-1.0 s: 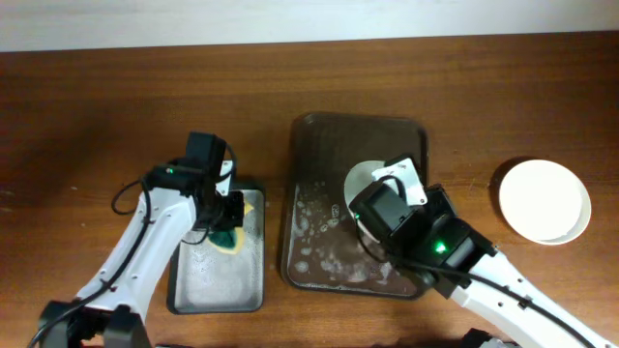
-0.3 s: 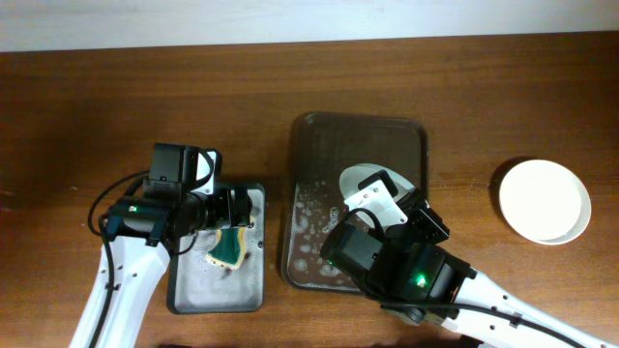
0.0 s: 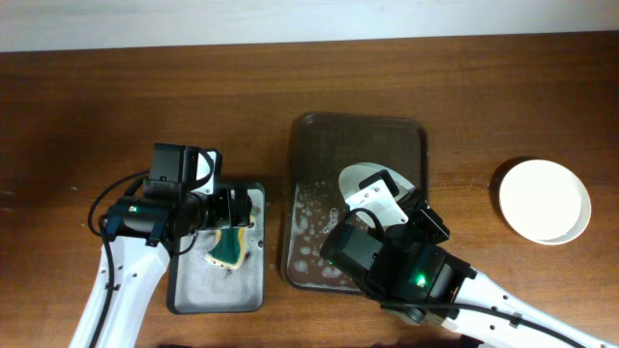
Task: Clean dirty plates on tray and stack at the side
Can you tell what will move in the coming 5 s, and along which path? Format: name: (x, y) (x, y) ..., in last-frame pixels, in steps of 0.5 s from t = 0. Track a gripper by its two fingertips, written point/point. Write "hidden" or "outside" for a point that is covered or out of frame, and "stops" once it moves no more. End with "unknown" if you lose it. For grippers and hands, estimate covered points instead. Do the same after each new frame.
white plate: (378, 190) (381, 186) (400, 183) (456, 190) (512, 197) (545, 201) stops
robot's right gripper: (418, 193)/(418, 193) (422, 187)/(422, 187) (451, 183)/(451, 183) (577, 224)/(581, 233) (436, 201)/(465, 207) (421, 235)/(434, 236) (424, 244)/(424, 244) (429, 241)/(429, 241) (432, 227)/(432, 227) (428, 239)/(428, 239) (417, 197)/(466, 179)

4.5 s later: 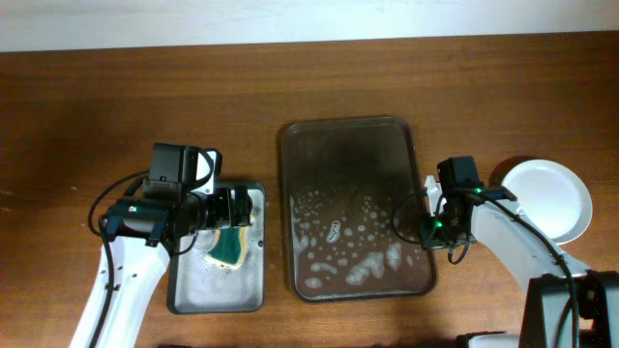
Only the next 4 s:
robot's left gripper: (203, 207)/(250, 202) (203, 207)/(250, 202) (203, 207)/(250, 202) (203, 207)/(250, 202) (203, 207)/(250, 202) (146, 203)/(205, 204) (164, 213)/(216, 214) (170, 220)/(220, 220) (170, 220)/(220, 220)
robot's right gripper: (428, 239)/(428, 239) (417, 197)/(466, 179) (447, 245)/(511, 218) (419, 217)/(470, 200) stops

